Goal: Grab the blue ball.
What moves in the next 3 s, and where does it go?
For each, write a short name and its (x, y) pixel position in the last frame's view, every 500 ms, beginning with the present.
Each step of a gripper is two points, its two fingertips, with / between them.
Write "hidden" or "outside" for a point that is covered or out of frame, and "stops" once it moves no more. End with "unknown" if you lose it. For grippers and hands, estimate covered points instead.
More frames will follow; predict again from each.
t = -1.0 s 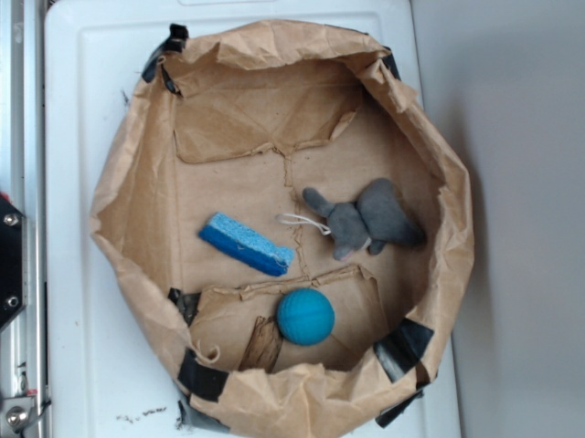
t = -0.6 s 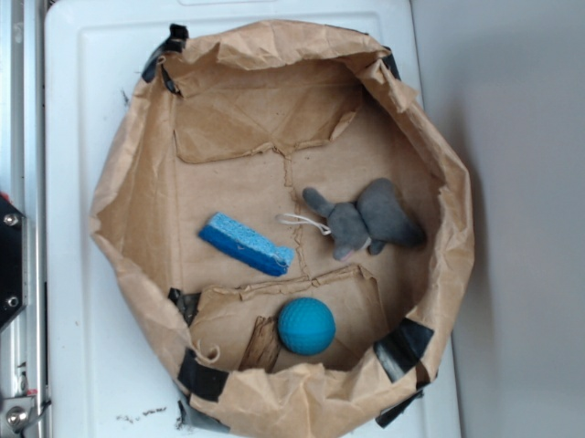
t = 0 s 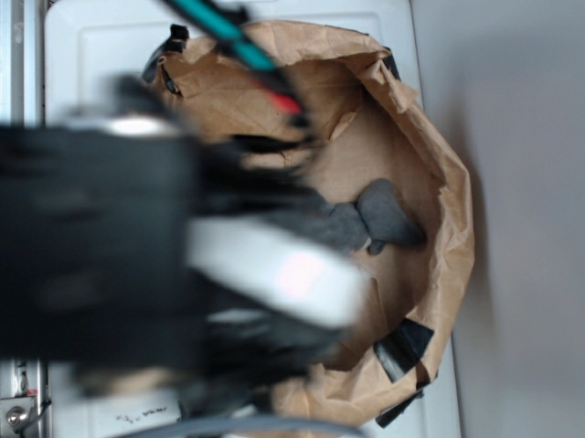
blue ball: hidden (306, 328) (306, 328) hidden hidden hidden (298, 215)
gray plush toy: (366, 220) hidden (366, 220) (359, 219) (356, 217) (358, 211) (361, 205)
robot's right gripper: (238, 270)/(215, 399) (354, 239)/(329, 339) (278, 274)/(238, 361) (287, 318)/(253, 405) (316, 346)/(286, 415) (314, 348)/(293, 399) (277, 235)/(263, 301)

